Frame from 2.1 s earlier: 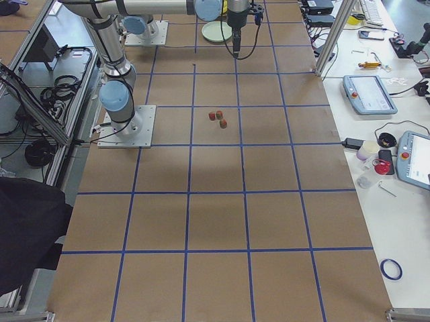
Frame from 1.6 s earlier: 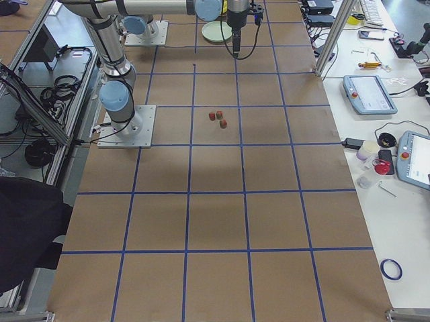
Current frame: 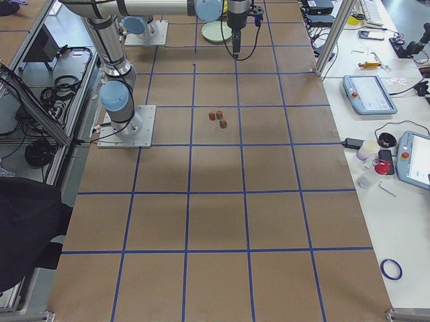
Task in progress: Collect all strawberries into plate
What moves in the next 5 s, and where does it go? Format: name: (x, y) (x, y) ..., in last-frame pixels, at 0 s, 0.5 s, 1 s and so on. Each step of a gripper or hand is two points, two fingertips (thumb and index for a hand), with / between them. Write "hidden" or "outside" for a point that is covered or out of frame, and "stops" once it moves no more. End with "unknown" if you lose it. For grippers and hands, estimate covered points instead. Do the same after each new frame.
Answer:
red strawberry: (223, 124) (223, 124) (223, 124) (223, 124) (223, 124) (224, 124) (226, 123) (228, 122) (230, 102) (231, 81) (230, 67)
robot's right gripper: (236, 49)/(237, 62) (236, 67)/(239, 80) (230, 95)/(234, 109) (222, 110)/(226, 123) (220, 116)/(222, 130) (219, 118)/(222, 132) (221, 121)/(223, 131) (225, 123)/(226, 128) (235, 108)/(236, 112) (232, 78)/(233, 82) (230, 62)/(231, 66)

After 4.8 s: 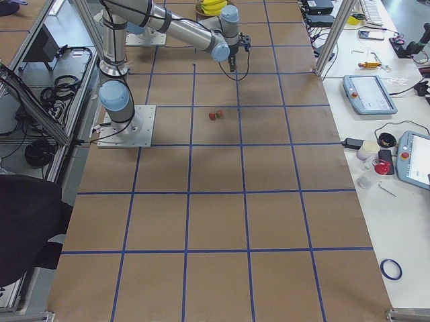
red strawberry: (232, 68) (225, 65) (218, 62) (218, 62) (218, 62) (218, 62) hidden hidden hidden hidden hidden
red strawberry: (219, 115) (219, 115) (219, 115) (219, 115) (219, 115) (219, 115) (219, 115) (219, 115) (219, 115) (221, 106) (225, 89)
robot's right gripper: (231, 66)/(231, 71) (227, 59)/(227, 63) (217, 59)/(217, 62) (214, 58)/(215, 65) (219, 52)/(219, 63) (226, 67)/(229, 79) (225, 90)/(230, 103) (218, 104)/(224, 117) (217, 107)/(223, 118) (219, 113)/(221, 118) (225, 100)/(227, 105)

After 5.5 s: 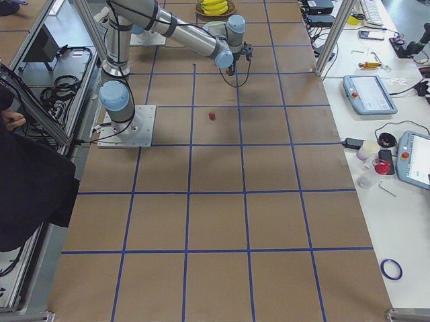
red strawberry: (228, 72) (225, 65) (222, 57) (222, 55) (222, 56) hidden hidden hidden hidden hidden (222, 56)
human hand: (22, 116)/(26, 121) (27, 100)/(30, 104) (31, 83)/(34, 88) (42, 77)/(45, 82) (56, 74)/(59, 79) (56, 71)/(58, 75) (55, 67)/(58, 72) (55, 64)/(57, 69) outside outside outside
robot's right gripper: (229, 73)/(229, 78) (231, 57)/(231, 61) (225, 52)/(225, 56) (222, 53)/(221, 59) (224, 45)/(224, 56) (227, 56)/(229, 67) (220, 80)/(224, 92) (216, 100)/(222, 112) (211, 105)/(217, 118) (209, 109)/(214, 120) (209, 114)/(212, 119)

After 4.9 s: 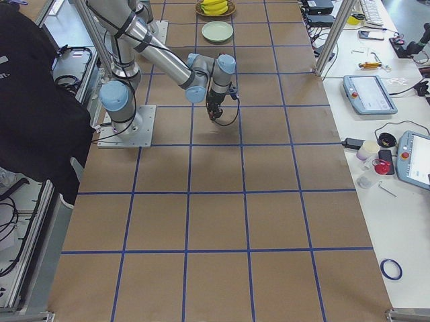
red strawberry: (212, 116) (217, 110) (221, 100) (224, 83) (228, 67) stops
robot's left gripper: outside outside outside outside outside outside outside outside outside/(225, 2) outside/(223, 5) (225, 5)/(225, 14)
robot's right gripper: (209, 113)/(212, 120) (211, 114)/(213, 118) (220, 99)/(222, 104) (227, 79)/(228, 84) (227, 66)/(227, 70) (225, 63)/(225, 67) (225, 57)/(225, 68) (226, 54)/(226, 67) (230, 47)/(229, 59) (226, 44)/(224, 56) (223, 47)/(223, 59)

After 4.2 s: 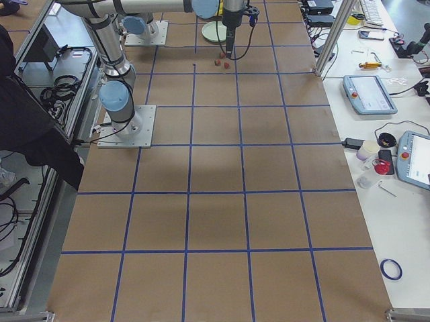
red strawberry: (222, 56) (222, 56) (222, 56) (222, 56) (222, 56) (222, 56) hidden hidden hidden (214, 31) (213, 32)
human hand: outside outside outside (10, 19)/(14, 13) (9, 22)/(14, 15) (9, 25)/(14, 18) (10, 28)/(16, 22) (12, 31)/(18, 26) (9, 33)/(15, 28) (7, 33)/(13, 29) (16, 32)/(22, 28)
robot's left gripper: outside/(224, 4) outside/(224, 6) (224, 16)/(226, 25) (224, 33)/(227, 42) (226, 46)/(227, 55) (221, 52)/(222, 60) (220, 56)/(220, 60) (222, 52)/(222, 55) (218, 38)/(218, 42) (212, 30)/(212, 33) (211, 30)/(211, 33)

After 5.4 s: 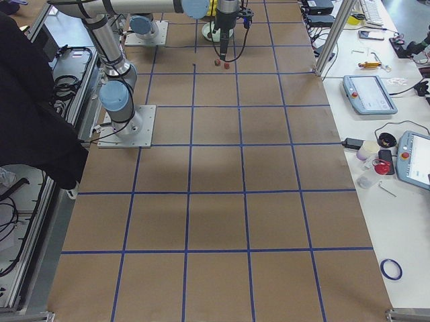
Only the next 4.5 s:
red strawberry: (218, 62) (218, 62) (218, 62) (218, 62) (218, 62) (218, 61) hidden hidden (216, 31) (215, 36)
robot's left gripper: (213, 26)/(212, 34) (218, 33)/(217, 42) (219, 47)/(218, 55) (219, 56)/(217, 64) (218, 59)/(217, 66) (217, 61)/(217, 65) (220, 54)/(219, 58) (218, 36)/(218, 39) (215, 30)/(215, 33) (216, 34)/(216, 38)

